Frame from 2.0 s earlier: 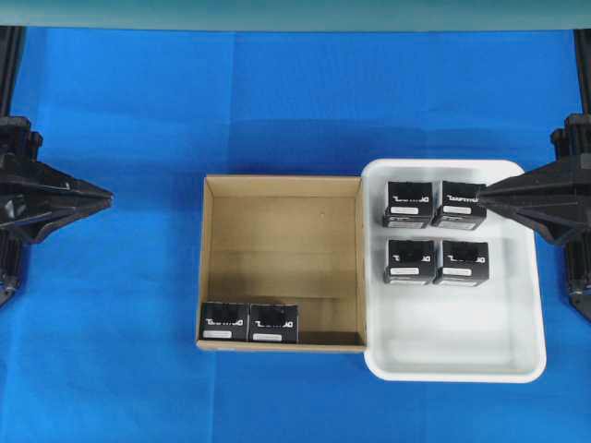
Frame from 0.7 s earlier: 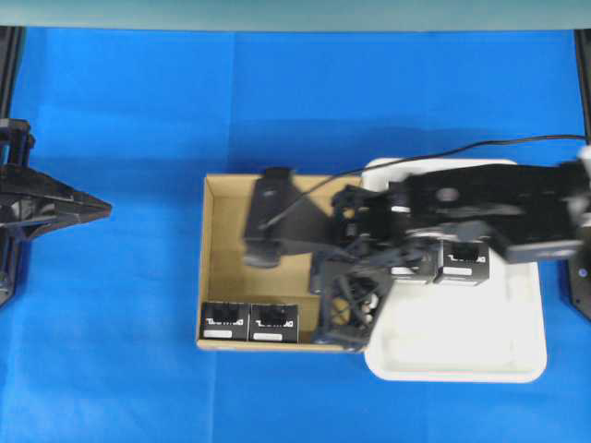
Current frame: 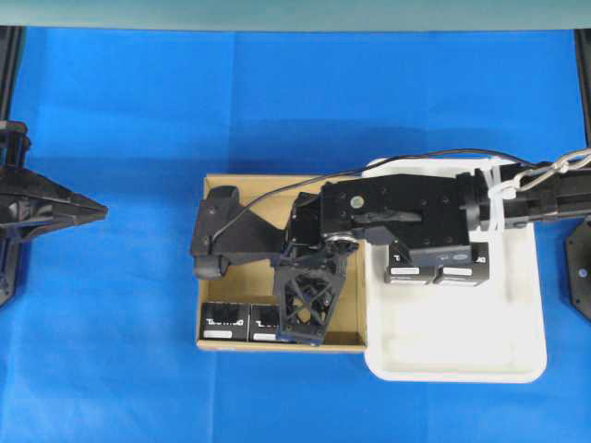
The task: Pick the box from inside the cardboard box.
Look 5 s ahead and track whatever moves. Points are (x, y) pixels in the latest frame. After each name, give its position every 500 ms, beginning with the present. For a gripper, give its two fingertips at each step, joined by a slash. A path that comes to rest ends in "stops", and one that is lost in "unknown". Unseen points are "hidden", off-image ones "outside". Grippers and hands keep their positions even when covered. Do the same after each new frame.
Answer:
small black box with white label: (274, 324) (274, 324) (274, 324) (274, 324) (274, 324) (274, 324) (276, 309) (275, 280) (280, 257) (282, 245) (282, 243)
left gripper: (107, 209)/(106, 216) (104, 217)/(103, 223) (92, 220)/(92, 227) (88, 221)/(87, 228) stops
right gripper: (286, 292)/(285, 335) (278, 297)/(280, 339) (275, 300)/(274, 337) (274, 300)/(272, 332) (274, 305)/(273, 335) (275, 302)/(273, 330) (277, 288)/(275, 312) (278, 258)/(274, 281) (282, 235)/(279, 258) (284, 224)/(281, 247) (281, 217)/(279, 245)

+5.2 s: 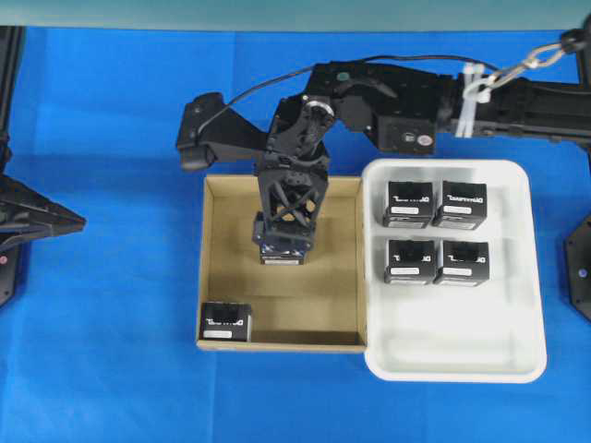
small black box with white label: (282, 243) (282, 243) (282, 243) (282, 243) (282, 243) (282, 243) (282, 243) (280, 242) (283, 233) (312, 208) (368, 197)
right gripper: (279, 215)/(277, 246) (301, 182)/(299, 233) (305, 169)/(304, 226) (291, 178)/(290, 230) (280, 209)/(280, 257) (282, 218)/(281, 263) (282, 222)/(281, 263) (282, 224)/(280, 262) (287, 214)/(285, 253) (319, 186)/(318, 232) (380, 172)/(378, 224)

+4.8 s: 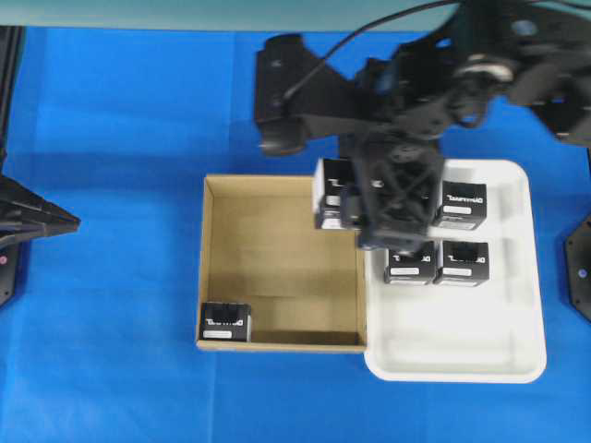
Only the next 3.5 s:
small black box with white label: (344, 194) (409, 204) (414, 273) (423, 307) (411, 315) stops
right gripper: (355, 169)/(354, 221) (422, 179)/(420, 230) (429, 252)/(426, 295) (431, 289)/(429, 328) (417, 296)/(416, 334) (415, 296)/(413, 334) (415, 292)/(410, 341) (419, 282)/(415, 336)

